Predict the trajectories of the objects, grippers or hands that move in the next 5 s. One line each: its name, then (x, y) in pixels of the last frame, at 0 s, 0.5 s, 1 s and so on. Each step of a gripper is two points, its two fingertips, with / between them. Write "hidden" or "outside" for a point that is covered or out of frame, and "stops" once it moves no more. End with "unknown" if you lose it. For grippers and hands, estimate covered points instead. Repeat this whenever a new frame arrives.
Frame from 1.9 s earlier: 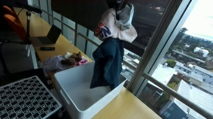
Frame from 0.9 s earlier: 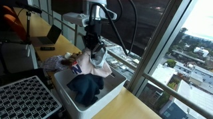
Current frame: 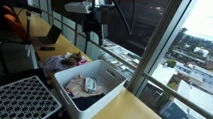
purple checkered cloth: (56, 63) (56, 63) (56, 63) (56, 64) (55, 64) (55, 65) (55, 66) (58, 67) (59, 67) stops
brown plush toy: (72, 59) (72, 59) (72, 59) (72, 59) (71, 60) (71, 61) (72, 61) (75, 61) (77, 60) stops
gripper: (101, 46)/(90, 42) (84, 40)/(74, 37) (73, 48)/(63, 45) (69, 59)/(60, 56) (69, 63)/(60, 61) (69, 65)/(60, 63) (67, 66)/(63, 65) (69, 65)/(69, 65) (72, 59)/(72, 59) (81, 42)/(80, 42) (84, 48)/(77, 47)

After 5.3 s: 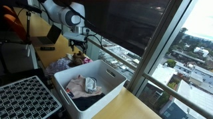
purple checkered cloth: (60, 67) (60, 67) (60, 67) (63, 66) (77, 58) (92, 50) (108, 41) (111, 45) (114, 49) (111, 55) (104, 65)
brown plush toy: (78, 59) (78, 60) (77, 62) (80, 53) (98, 36) (116, 18) (135, 1) hidden hidden (129, 2) (118, 13)
white towel: (71, 59) (71, 59) hidden hidden hidden hidden (78, 64) stops
gripper: (83, 53)/(74, 51) (81, 63)/(72, 60) (78, 68)/(72, 66) (80, 58)/(78, 57) (93, 47)/(91, 47) (116, 34)/(113, 34) outside outside outside outside (122, 11)/(119, 12)

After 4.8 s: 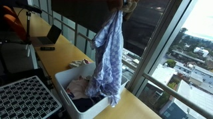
purple checkered cloth: (106, 60) (100, 73) (92, 89) (91, 91) stops
brown plush toy: (122, 6) (111, 24) (103, 70) (102, 76) stops
gripper: (125, 5)/(121, 6) (114, 22)/(108, 22) (112, 29)/(99, 27) (101, 26)/(88, 24) (92, 33)/(80, 32) (91, 44)/(79, 44) (93, 56)/(83, 57) (89, 62)/(80, 64) (87, 53)/(79, 55) (88, 55)/(80, 57) (88, 64)/(81, 66)

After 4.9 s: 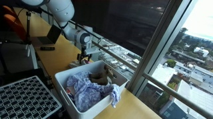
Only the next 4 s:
white towel: (78, 64) (82, 61) (85, 57) (89, 53) (100, 44) (110, 35) (104, 23) (107, 38) (85, 87)
bright pink garment: (86, 63) (88, 61) (91, 59) (94, 57) (105, 57) (116, 58) (105, 50) (114, 52) (103, 86)
gripper: (88, 61)/(81, 63) (88, 67)/(84, 68) (84, 59)/(83, 59) (93, 42)/(92, 42) (113, 20)/(112, 20) outside outside (116, 2)/(114, 2) (110, 24)/(100, 24)

